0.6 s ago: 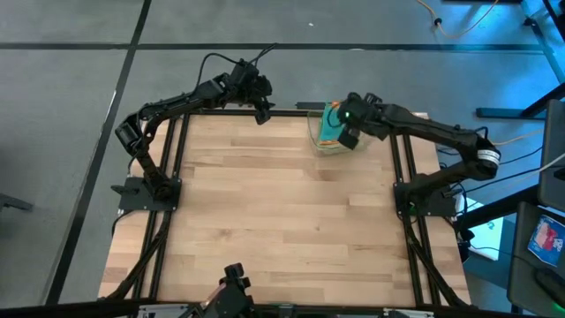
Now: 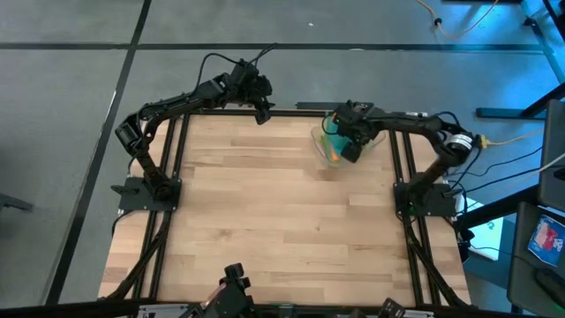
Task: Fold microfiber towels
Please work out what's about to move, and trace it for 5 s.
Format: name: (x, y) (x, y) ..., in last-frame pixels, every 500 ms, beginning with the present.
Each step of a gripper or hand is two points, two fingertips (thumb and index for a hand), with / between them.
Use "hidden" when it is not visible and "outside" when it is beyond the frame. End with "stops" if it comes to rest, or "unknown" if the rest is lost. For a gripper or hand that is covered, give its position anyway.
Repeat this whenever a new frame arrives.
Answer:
clear plastic container: (348, 140) (348, 140) (348, 141) (349, 142) (352, 145) (355, 147) (356, 148) (354, 146) (352, 145) (356, 148) (356, 148)
teal microfiber towel: (338, 137) (339, 139) (340, 141) (342, 143) (345, 145) (348, 148) (349, 148) (348, 146) (346, 145) (352, 149) (351, 152)
orange microfiber towel: (345, 141) (347, 141) (349, 141) (351, 143) (354, 147) stops
robot's right gripper: (355, 147)/(361, 137) (352, 129)/(360, 119) (333, 136)/(341, 127) (336, 140)/(343, 130) (359, 150)/(369, 142) (366, 157)/(376, 149) (349, 145)/(359, 137) (365, 136)/(376, 127) (352, 149)/(361, 141) (358, 150)/(368, 141) (372, 155)/(383, 146)

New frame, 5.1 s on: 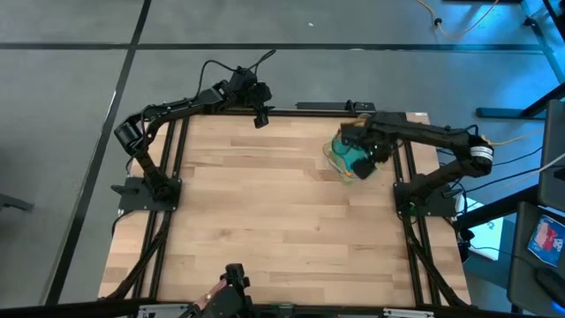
clear plastic container: (356, 148) (351, 140) (346, 132) (342, 125) stops
teal microfiber towel: (350, 152) (346, 142) (342, 133) (337, 123) stops
orange microfiber towel: (355, 148) (353, 139) (352, 130) (350, 120) stops
hand on the left: (221, 289)/(225, 280) (218, 291)/(220, 282) (215, 294)/(215, 284) (212, 296)/(209, 285) outside outside outside outside outside outside outside
robot's left gripper: (272, 97)/(275, 107) (272, 97)/(275, 107) (272, 97)/(275, 107) (270, 94)/(273, 104) (260, 108)/(263, 117) (258, 146)/(259, 157) (245, 167)/(243, 179) (241, 180)/(239, 192) (240, 186)/(238, 197) stops
robot's right gripper: (372, 166)/(383, 157) (359, 176)/(367, 169) (341, 149)/(351, 146) (341, 158)/(350, 153) (336, 163)/(341, 154) (344, 161)/(350, 152) (363, 182)/(360, 172) (358, 186)/(357, 173) stops

